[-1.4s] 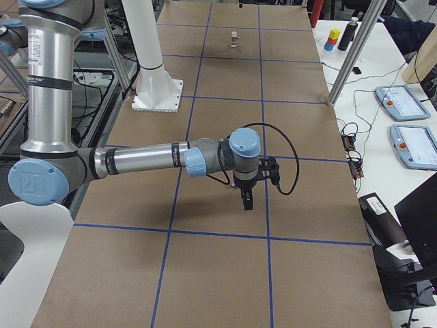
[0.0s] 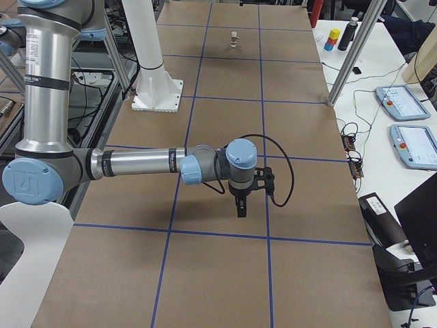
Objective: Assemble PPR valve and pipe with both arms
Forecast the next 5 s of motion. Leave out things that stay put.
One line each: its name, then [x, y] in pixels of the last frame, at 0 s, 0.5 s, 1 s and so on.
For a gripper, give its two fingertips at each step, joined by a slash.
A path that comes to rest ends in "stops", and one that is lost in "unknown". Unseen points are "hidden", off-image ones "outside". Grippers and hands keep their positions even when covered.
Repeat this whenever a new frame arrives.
robot's left gripper: outside/[241, 6] outside/[242, 6] [244, 1]/[242, 6] [243, 2]/[242, 7] [243, 8]/[242, 13] [240, 21]/[239, 28] [237, 28]/[235, 34] [236, 30]/[234, 36] stops

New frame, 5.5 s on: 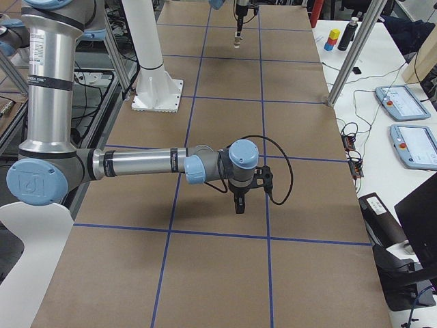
white and brass PPR valve: [237, 40] [242, 54] [248, 68] [253, 82] [256, 92] stops
robot's left gripper: [238, 33]/[237, 36] [243, 44]/[243, 47] [253, 66]/[253, 70] [258, 82]/[259, 85] [258, 85]/[258, 88] [257, 86]/[257, 90] [256, 87]/[256, 90] [256, 86]/[256, 91] [256, 79]/[257, 89] [252, 57]/[252, 65] [250, 39]/[249, 46]
robot's right gripper: [236, 187]/[238, 209] [237, 187]/[239, 209] [237, 187]/[239, 208] [237, 186]/[239, 208] [237, 186]/[240, 208] [237, 186]/[239, 208] [237, 186]/[239, 208] [237, 186]/[239, 208] [237, 185]/[239, 206] [239, 177]/[240, 197] [237, 173]/[238, 191]

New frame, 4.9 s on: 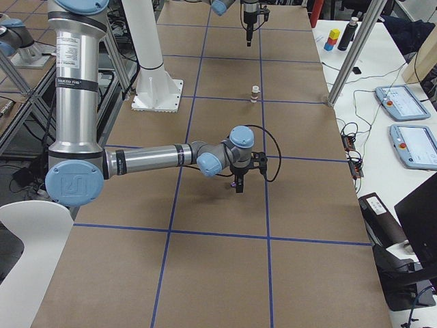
small metal pipe fitting: [234, 184] [234, 184] [234, 184] [234, 184] [234, 184] [241, 166] [250, 143] [257, 122] [257, 109] [256, 95] [256, 83]
robot's left gripper: [250, 39]/[249, 47] [250, 37]/[248, 44] [250, 38]/[248, 45] [250, 38]/[248, 45] [250, 38]/[248, 45] [250, 37]/[248, 44] [250, 33]/[249, 39] [252, 22]/[249, 29] stops
robot's right gripper: [238, 173]/[239, 191] [238, 173]/[240, 189] [238, 174]/[240, 190] [237, 177]/[238, 189] [237, 178]/[238, 188] [239, 176]/[239, 181] [252, 147]/[252, 152] [262, 109]/[261, 113] [264, 86]/[263, 90] [262, 79]/[261, 82] [259, 80]/[258, 83]

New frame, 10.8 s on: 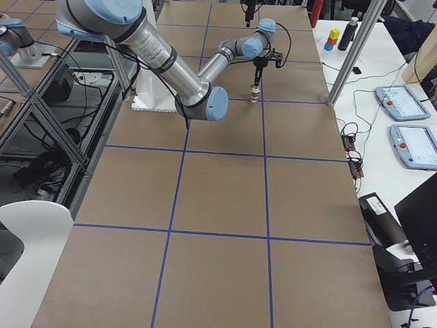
robot's left gripper: [251, 20]/[248, 27] [251, 20]/[248, 27] [251, 20]/[248, 27] [251, 20]/[248, 27] [251, 19]/[248, 26] [251, 19]/[248, 26] [251, 19]/[248, 26] [251, 19]/[248, 26] [251, 18]/[248, 25] [252, 12]/[248, 19] [253, 1]/[248, 8]
robot's right gripper: [257, 83]/[256, 86] [257, 83]/[256, 86] [257, 84]/[256, 87] [257, 84]/[256, 87] [257, 83]/[256, 87] [257, 83]/[256, 88] [257, 83]/[256, 87] [258, 80]/[256, 86] [261, 77]/[259, 86] [261, 99]/[260, 114] [258, 138]/[259, 155]

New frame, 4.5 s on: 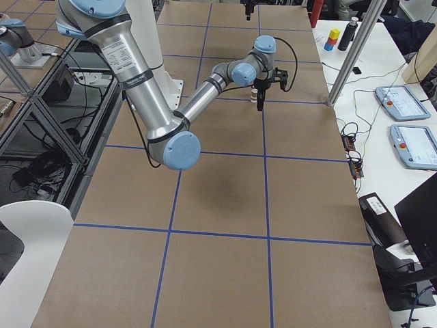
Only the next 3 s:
robot's left gripper: [252, 12]/[248, 19] [253, 1]/[248, 8] outside outside stops
robot's right gripper: [261, 100]/[260, 114] [258, 138]/[259, 155] [251, 165]/[252, 185] [248, 176]/[247, 197] stops

